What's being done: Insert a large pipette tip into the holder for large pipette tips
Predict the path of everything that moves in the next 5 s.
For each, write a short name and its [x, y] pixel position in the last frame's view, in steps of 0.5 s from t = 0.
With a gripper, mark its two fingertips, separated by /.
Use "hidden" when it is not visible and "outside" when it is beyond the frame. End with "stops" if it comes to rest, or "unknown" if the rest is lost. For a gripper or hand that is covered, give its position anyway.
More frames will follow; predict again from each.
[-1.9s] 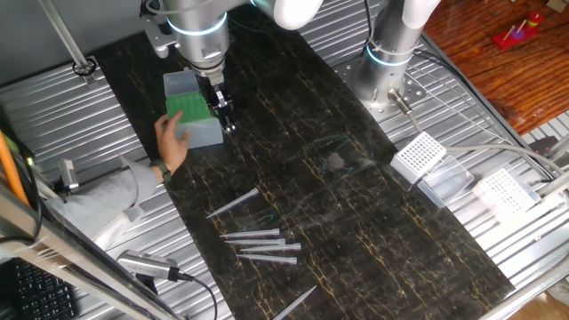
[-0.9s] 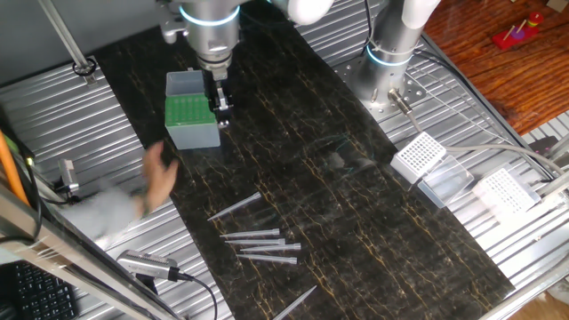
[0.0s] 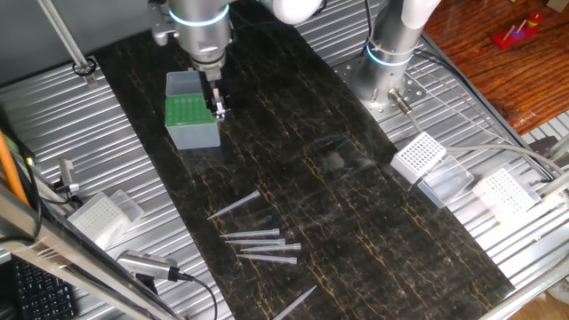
small wooden block: hidden hidden hidden hidden [565, 77] [557, 84] [553, 86] [550, 84] [547, 81] [545, 79] [543, 79]
gripper: [219, 118]/[219, 118] [217, 126]/[217, 126] [210, 138]/[210, 138] [210, 138]/[210, 138] [210, 138]/[210, 138] [210, 138]/[210, 138] [210, 138]/[210, 138] [210, 137]/[210, 137] [220, 143]/[220, 143] [230, 146]/[230, 146] [231, 141]/[231, 141]

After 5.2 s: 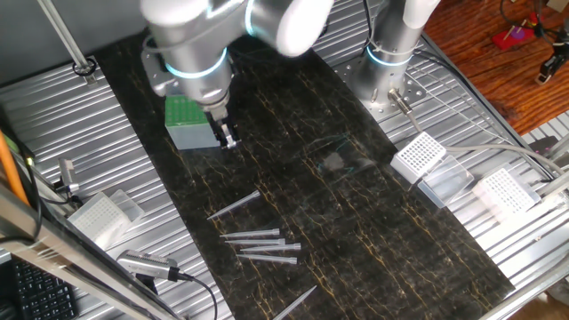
gripper: [230, 144]/[230, 144] [228, 154]/[228, 154] stops

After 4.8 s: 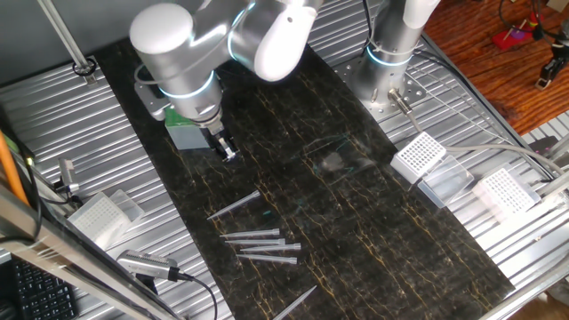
gripper: [228, 157]/[228, 157] [224, 162]/[224, 162] [216, 174]/[216, 174] [216, 186]/[216, 186] [219, 187]/[219, 187] [223, 183]/[223, 183] [222, 183]/[222, 183] [222, 183]/[222, 183] [222, 184]/[222, 184] [228, 188]/[228, 188] [240, 195]/[240, 195]

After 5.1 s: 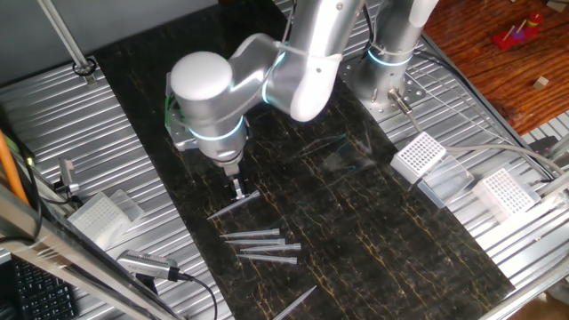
gripper: [240, 195]/[240, 195] [248, 186]/[248, 186] [250, 182]/[250, 182] [251, 184]/[250, 183] [253, 188]/[250, 182] [253, 185]/[253, 185] [253, 186]/[253, 186] [253, 186]/[253, 186] [253, 186]/[253, 186] [253, 186]/[253, 186] [248, 188]/[248, 187]

